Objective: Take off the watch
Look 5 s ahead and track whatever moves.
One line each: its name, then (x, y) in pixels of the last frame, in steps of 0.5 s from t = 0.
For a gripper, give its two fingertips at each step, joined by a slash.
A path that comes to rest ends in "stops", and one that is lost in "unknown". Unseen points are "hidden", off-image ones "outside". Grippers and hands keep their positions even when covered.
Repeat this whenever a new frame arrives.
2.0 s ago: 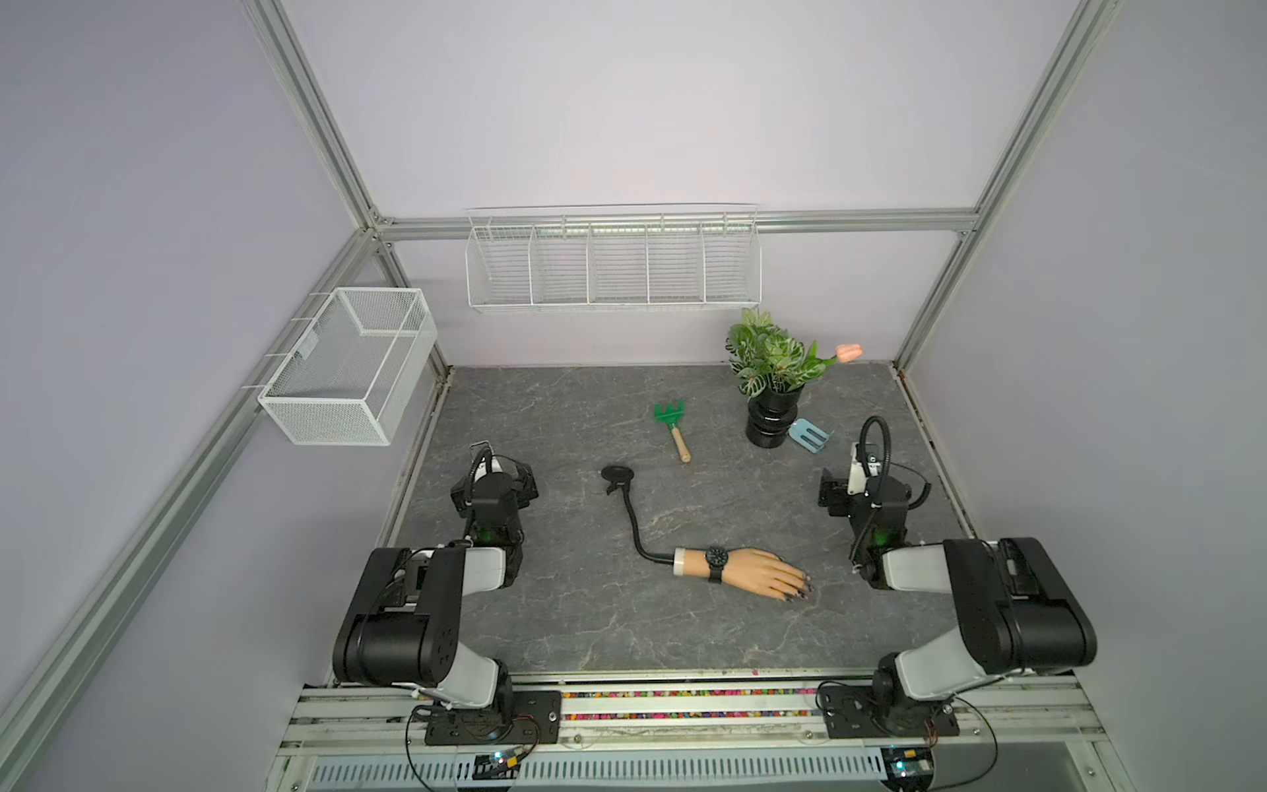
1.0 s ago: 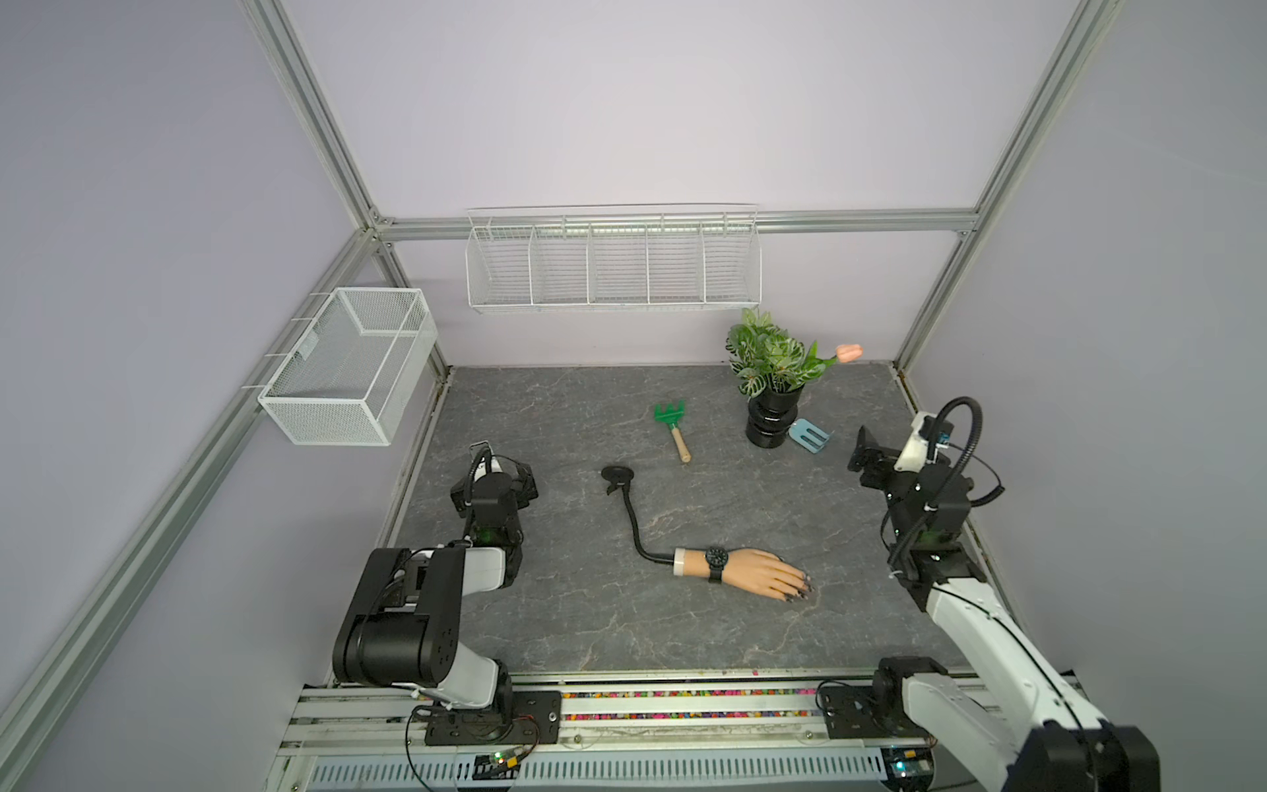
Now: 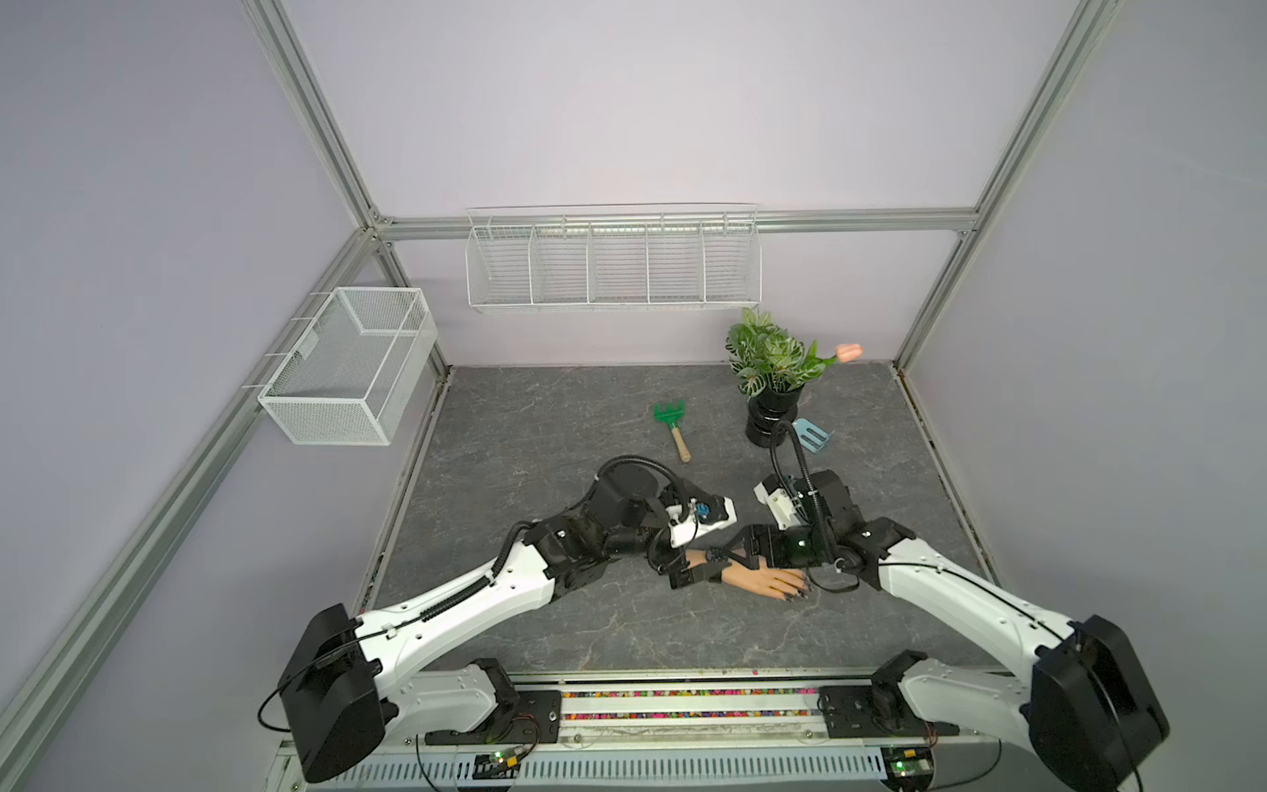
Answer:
mannequin hand with black stand: (725, 560) (725, 562) (722, 564) (717, 563) (699, 560) (693, 548) (693, 548) (688, 548) (683, 537) stops
black wristwatch: (715, 564) (715, 568) (713, 569) (710, 567) (697, 562) (693, 546) (693, 546) (688, 545) (675, 523) stops
robot's left gripper: (711, 497)/(727, 559) (701, 549)/(704, 600) (699, 549)/(704, 589) (692, 559)/(698, 583) (674, 556)/(683, 577) (672, 545)/(682, 561) (673, 545)/(684, 561) (645, 501)/(675, 542) (593, 466)/(641, 498) (596, 476)/(644, 503) (618, 497)/(661, 526)
robot's right gripper: (725, 551)/(758, 550) (746, 554)/(778, 554) (756, 551)/(788, 550) (769, 551)/(804, 542) (754, 553)/(785, 510) (731, 577)/(733, 533) (732, 539)/(732, 528) (731, 548)/(733, 538) (711, 550)/(714, 543) (694, 565)/(699, 564) (686, 571)/(707, 571)

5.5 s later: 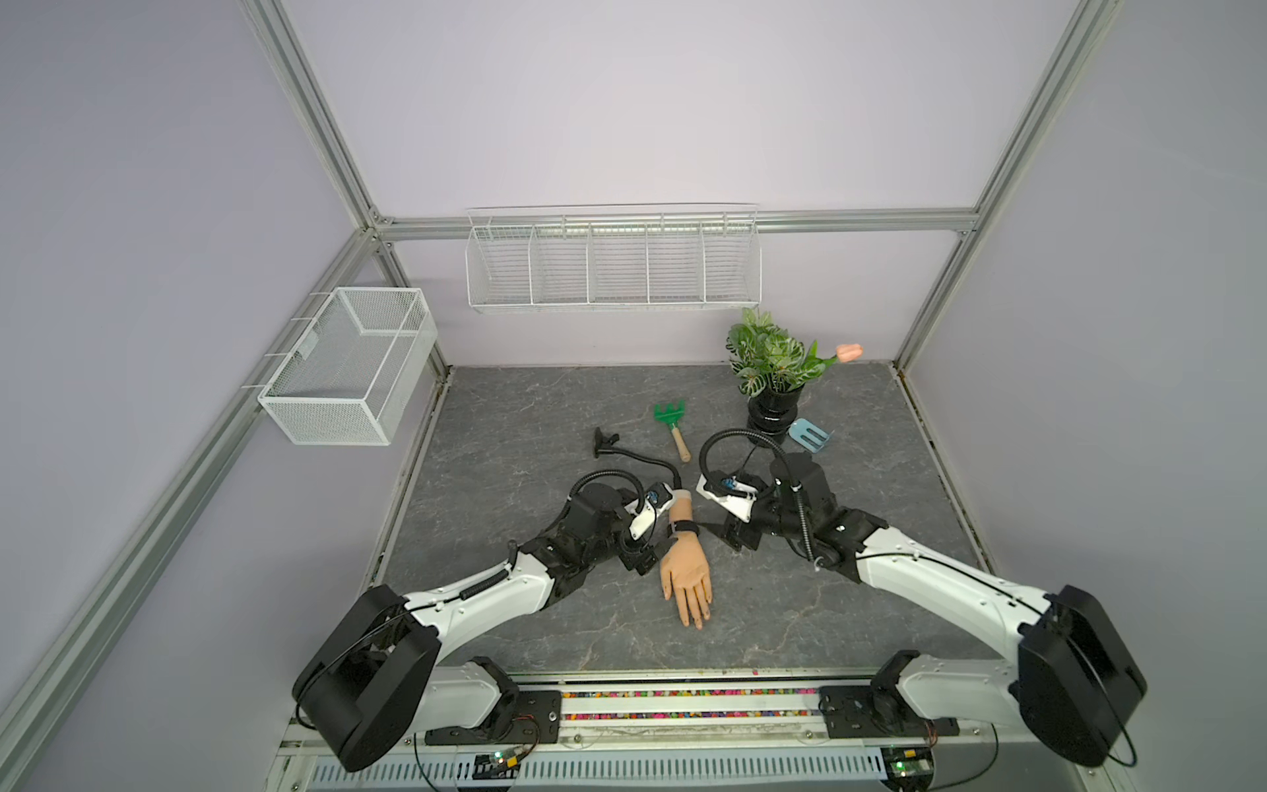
robot's left gripper: (647, 502)/(674, 540) (641, 501)/(668, 535) (635, 496)/(664, 528) (635, 496)/(664, 528) (634, 494)/(664, 526) (635, 493)/(665, 525) (656, 476)/(685, 514) (695, 485)/(705, 528) (677, 502)/(679, 538) (682, 508)/(682, 536) (683, 521)/(683, 530)
robot's right gripper: (699, 523)/(713, 486) (690, 535)/(688, 506) (680, 530)/(677, 505) (681, 541)/(676, 518) (675, 527)/(674, 520) (683, 522)/(686, 507) (702, 486)/(717, 475) (744, 525)/(765, 525) stops

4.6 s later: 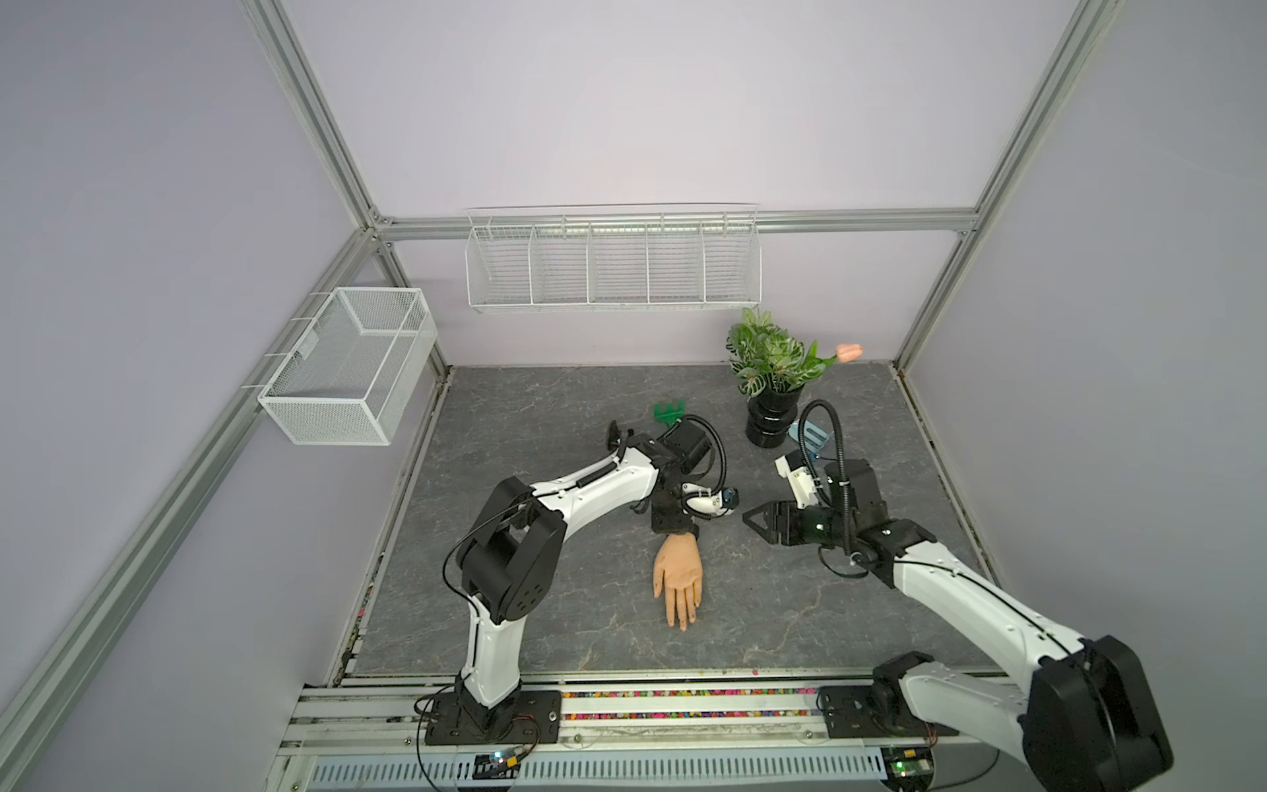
robot's left gripper: (682, 511)/(682, 534) (683, 521)/(684, 531) (685, 522)/(687, 530) (683, 518)/(687, 527) (677, 521)/(682, 529) (673, 522)/(681, 531) (654, 497)/(688, 527) (612, 519)/(654, 537) (611, 515)/(655, 532) (652, 508)/(689, 532) (656, 501)/(682, 509)
robot's right gripper: (743, 518)/(764, 517) (742, 522)/(762, 524) (703, 537)/(720, 541) (699, 529)/(709, 533) (710, 521)/(723, 526) (713, 512)/(729, 514) (706, 516)/(723, 513) (688, 519)/(701, 521) (677, 518)/(678, 518) (667, 517)/(668, 517) (679, 506)/(682, 507)

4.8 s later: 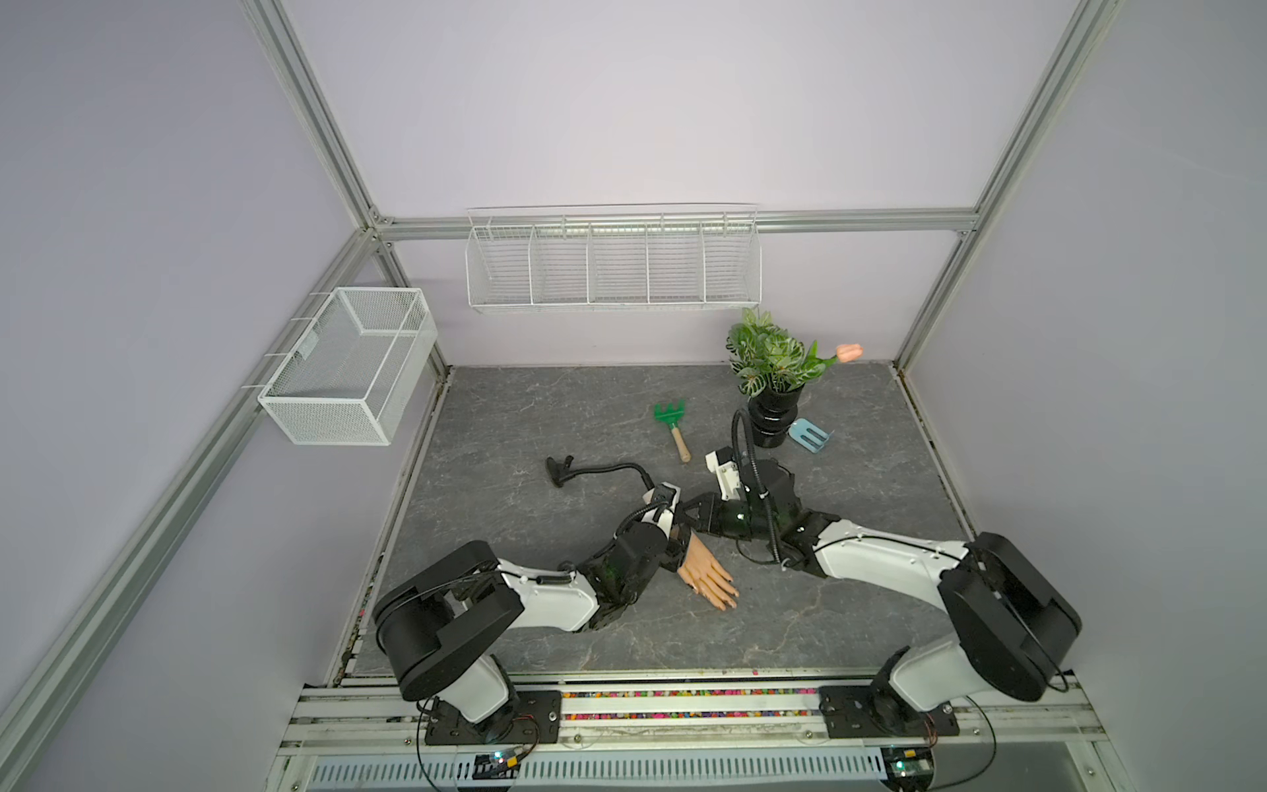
mannequin hand with black stand: (675, 541) (673, 541) (673, 541) (673, 541) (672, 543) (661, 554) (631, 570) (625, 574) (619, 574) (614, 573) (609, 572)
black wristwatch: (675, 523) (673, 521) (673, 521) hidden hidden hidden (639, 554) (630, 558) (624, 557) stops
robot's left gripper: (661, 508)/(691, 521) (672, 501)/(675, 502) (683, 454)/(703, 460) (674, 493)/(698, 514) (675, 499)/(685, 506) (657, 513)/(658, 513) (624, 532)/(625, 532) stops
robot's right gripper: (675, 511)/(677, 511) (679, 511)/(683, 512) (726, 494)/(741, 501) (743, 509)/(761, 519) (744, 510)/(763, 520) (710, 510)/(731, 494) (658, 571)/(668, 537) (632, 561)/(644, 527) (626, 572)/(637, 537) (626, 554)/(638, 528) (617, 564)/(630, 534)

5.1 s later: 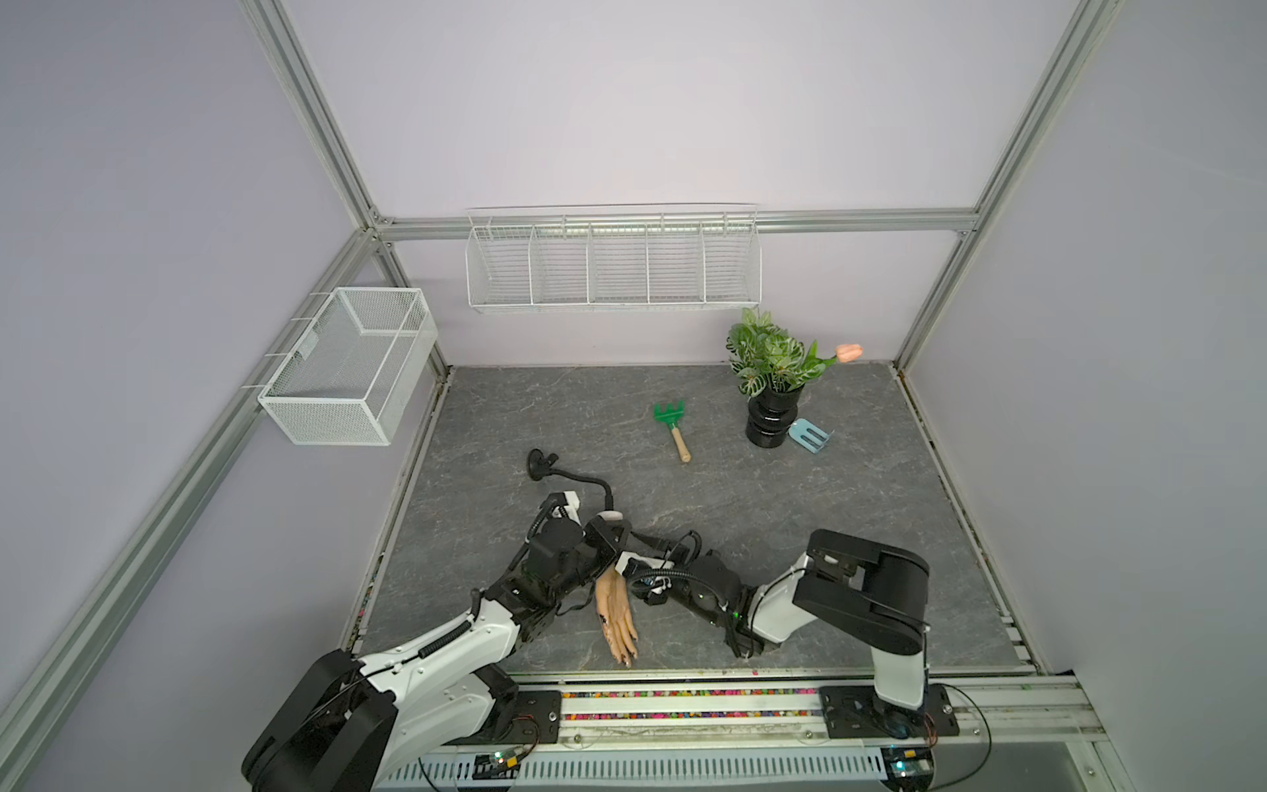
mannequin hand with black stand: (608, 572) (615, 563) (620, 557) (612, 561) (594, 577) (625, 558) (592, 586) (568, 602) (574, 596) (582, 588) (582, 588)
black wristwatch: (614, 552) (615, 546) (617, 542) (607, 551) (584, 577) (610, 555) (578, 583) (554, 596) (558, 592) stops
robot's left gripper: (627, 525)/(628, 524) (629, 524)/(629, 523) (632, 518)/(632, 517) (593, 532)/(593, 531) (575, 554)/(575, 553) (617, 518)/(618, 517) (581, 573)/(583, 572) (559, 569)/(560, 568) (564, 560)/(565, 560) (572, 548)/(573, 547) (568, 546)/(579, 540)
robot's right gripper: (617, 563)/(631, 533) (622, 549)/(630, 537) (630, 538)/(631, 536) (634, 536)/(636, 535) (635, 559)/(644, 548) (644, 535)/(655, 519) (631, 542)/(641, 522) (589, 562)/(596, 531) (571, 586)/(581, 553) (559, 585)/(568, 570) (562, 569)/(563, 567)

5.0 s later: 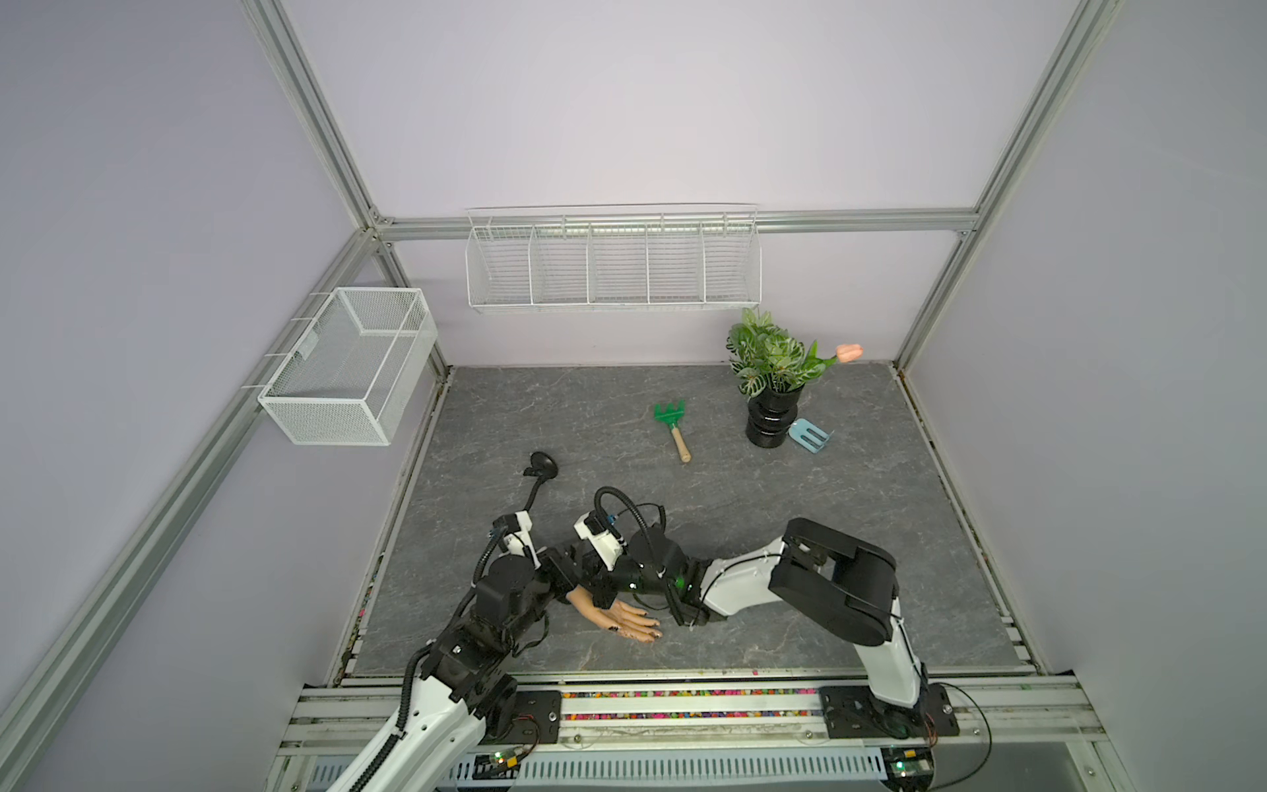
mannequin hand with black stand: (582, 588) (638, 556) (669, 544) (671, 543) (671, 543) (679, 543) (687, 543) (695, 543) stops
black wristwatch: (566, 588) (625, 558) (661, 546) (667, 543) (669, 539) (674, 539) (680, 539) stops
robot's left gripper: (568, 546)/(579, 540) (579, 530)/(619, 529) (625, 539)/(652, 552) (652, 537)/(669, 547) (663, 534)/(676, 540) (672, 548)/(684, 555) (655, 563)/(675, 573) (665, 533)/(686, 547) (673, 537)/(691, 547) (668, 551)/(682, 558) (672, 552)/(689, 563)
robot's right gripper: (562, 569)/(563, 567) (636, 537)/(637, 537) (661, 530)/(663, 530) (680, 527)/(695, 523) (691, 569)/(714, 534) (685, 572)/(701, 548) (686, 565)/(701, 546) stops

